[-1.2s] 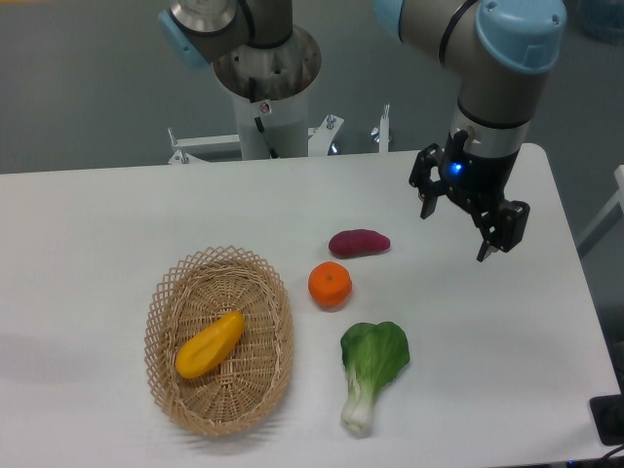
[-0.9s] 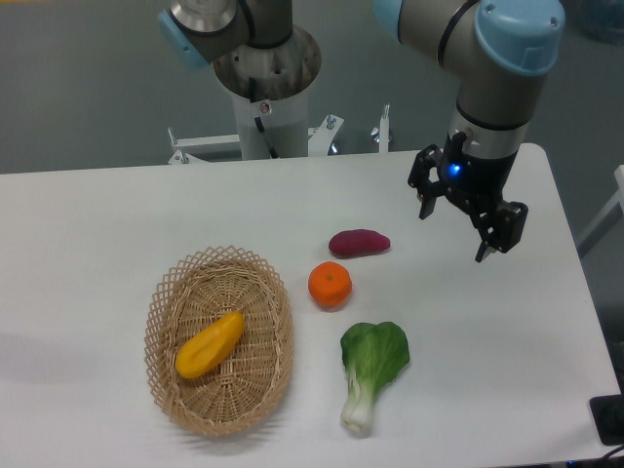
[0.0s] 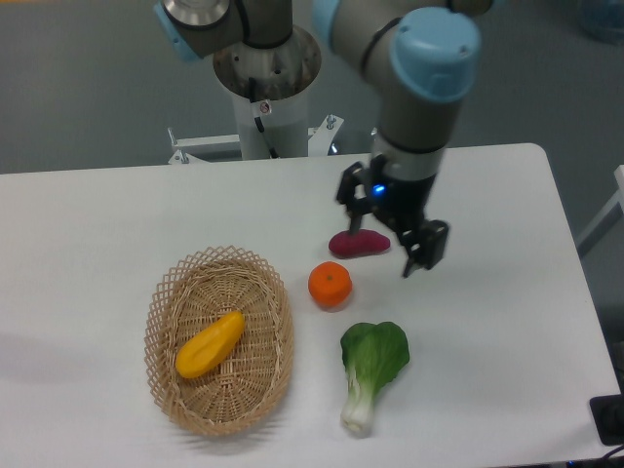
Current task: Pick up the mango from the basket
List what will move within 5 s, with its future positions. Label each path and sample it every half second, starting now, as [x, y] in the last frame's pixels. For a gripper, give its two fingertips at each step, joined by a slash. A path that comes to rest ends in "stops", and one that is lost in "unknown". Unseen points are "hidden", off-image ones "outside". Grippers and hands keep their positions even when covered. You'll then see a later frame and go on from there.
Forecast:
yellow mango: [210, 345] [210, 345] [210, 345] [210, 345] [210, 345] [209, 345] [209, 345] [209, 345] [210, 346] [211, 346] [264, 334]
gripper: [406, 271]/[356, 232] [325, 304]/[276, 271] [270, 311]/[225, 281] [247, 330]/[203, 302] [238, 334]/[197, 306] [236, 342]/[195, 315] [234, 348]/[193, 321] [231, 349]/[202, 330] [228, 348]/[205, 332] [226, 350]/[203, 334] [276, 347]/[252, 330]

